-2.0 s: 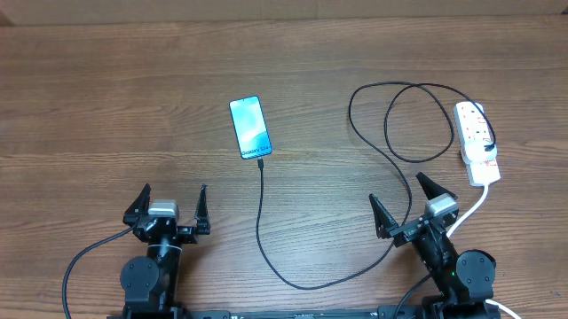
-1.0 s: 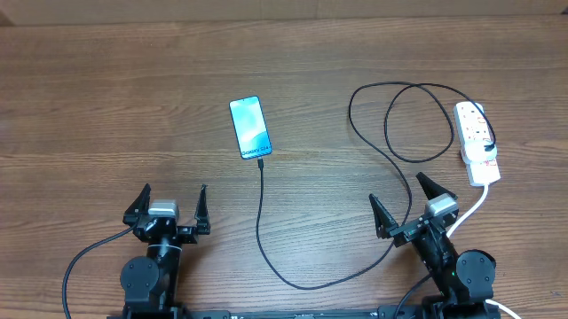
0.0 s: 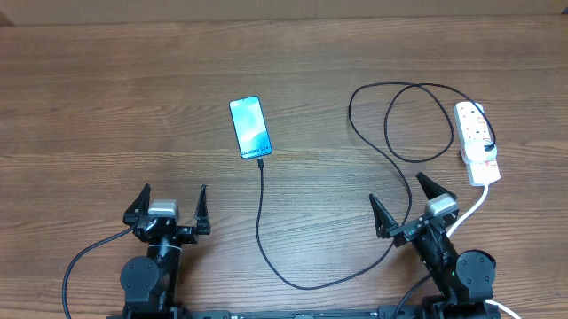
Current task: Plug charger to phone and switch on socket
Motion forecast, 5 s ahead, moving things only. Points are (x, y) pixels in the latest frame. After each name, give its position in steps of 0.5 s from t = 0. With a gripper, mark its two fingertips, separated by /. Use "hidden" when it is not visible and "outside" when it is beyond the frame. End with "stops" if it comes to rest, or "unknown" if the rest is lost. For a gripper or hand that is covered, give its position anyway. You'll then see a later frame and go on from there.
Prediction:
robot's left gripper: (150, 187)/(199, 188) (150, 187)/(199, 188) (150, 187)/(199, 188) (150, 187)/(199, 188) (150, 187)/(199, 188) (150, 187)/(199, 188) (150, 187)/(199, 188) (150, 187)/(199, 188) (149, 186)/(198, 186) (133, 173)/(189, 175) (107, 151)/(175, 158)

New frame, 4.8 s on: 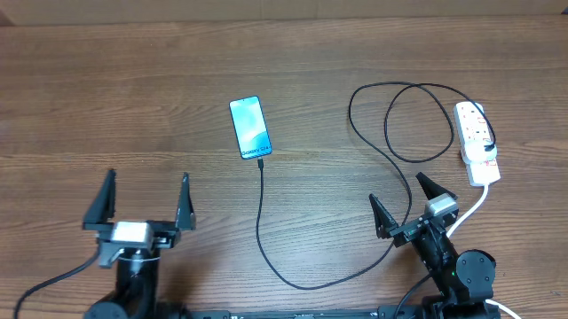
blue-screen smartphone: (250, 128) (250, 128) (250, 128) (250, 128) (250, 128) (250, 128) (250, 128) (250, 128) (250, 129) (251, 135) (251, 140)
robot's left gripper: (112, 168)/(177, 171) (122, 112)/(186, 125) (167, 111)/(214, 113) (211, 132)/(245, 129) (236, 152)/(236, 152) (216, 129)/(250, 126) (221, 129)/(260, 123) (227, 130)/(264, 123) (236, 134)/(260, 130) (230, 132)/(261, 128) (235, 135)/(259, 131)

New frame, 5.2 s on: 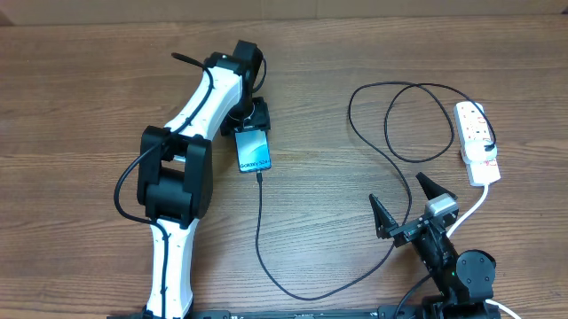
blue-screen smartphone: (251, 142) (254, 136) (257, 130) (259, 128) (260, 130) (261, 133) (264, 132) (267, 131) (272, 132) stops
robot's left gripper: (236, 134)/(261, 129) (242, 117)/(267, 112) (245, 119)/(270, 114) (245, 119)/(270, 114) (246, 126)/(271, 121) (247, 126)/(273, 121) (248, 125)/(274, 120) (251, 123)/(276, 117) (259, 124)/(283, 117) stops
robot's right gripper: (374, 195)/(417, 175) (374, 195)/(417, 175) (374, 195)/(417, 175) (374, 195)/(417, 175) (374, 195)/(417, 175) (385, 186)/(429, 170) (395, 141)/(444, 134) (345, 119)/(372, 123) (285, 129)/(307, 129) (268, 135)/(294, 135) (272, 138)/(282, 139)

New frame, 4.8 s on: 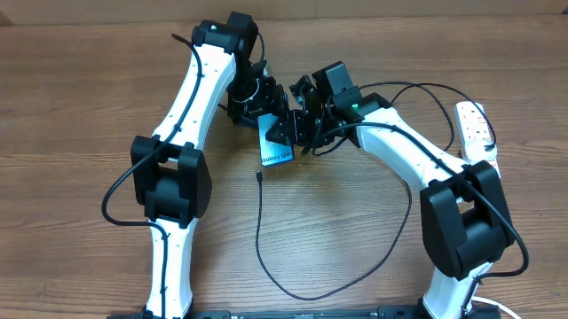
blue-screen smartphone: (273, 133) (274, 133) (266, 147) (267, 146) (284, 137) (301, 139) (308, 142) stops
robot's left gripper: (261, 125)/(285, 118) (261, 125)/(285, 118) (262, 124)/(286, 116) (257, 124)/(288, 113) (235, 120)/(262, 102) (223, 122)/(254, 106) stops
robot's right gripper: (269, 137)/(285, 139) (274, 139)/(281, 140) (277, 139)/(277, 139) (278, 137)/(278, 137) (293, 135)/(294, 135) (317, 138)/(317, 138) (311, 144)/(311, 144) (311, 150)/(317, 148) (306, 153)/(315, 150) (305, 154)/(314, 151) (304, 158)/(315, 154)

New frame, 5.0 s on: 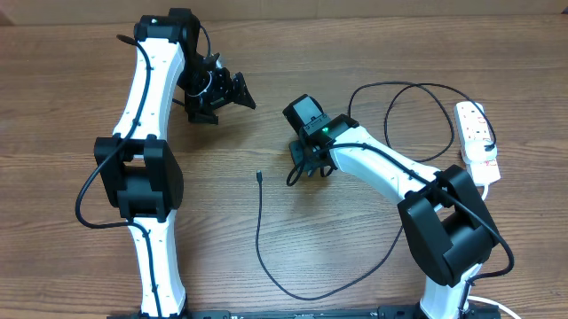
blue-screen smartphone: (307, 145) (310, 143) (312, 141) (303, 114) (293, 87) (285, 66) (286, 66) (287, 66) (288, 70) (298, 79) (304, 82)
robot's left gripper: (219, 122)/(251, 107) (220, 121)/(251, 107) (226, 118)/(259, 102) (260, 84)/(268, 67) (273, 65)/(272, 54) (286, 62)/(285, 53) (288, 55)/(288, 49) (291, 52)/(291, 51) (291, 53)/(291, 53) (305, 67)/(305, 67) (311, 68)/(311, 68)
robot's right gripper: (304, 158)/(315, 154) (309, 148)/(314, 147) (314, 147)/(314, 147) (311, 99)/(311, 99) (299, 76)/(299, 76) (285, 76)/(285, 76) (286, 76)/(286, 76) (285, 73)/(286, 76) (295, 82)/(303, 94) (296, 88)/(301, 97) (296, 93)/(297, 93)

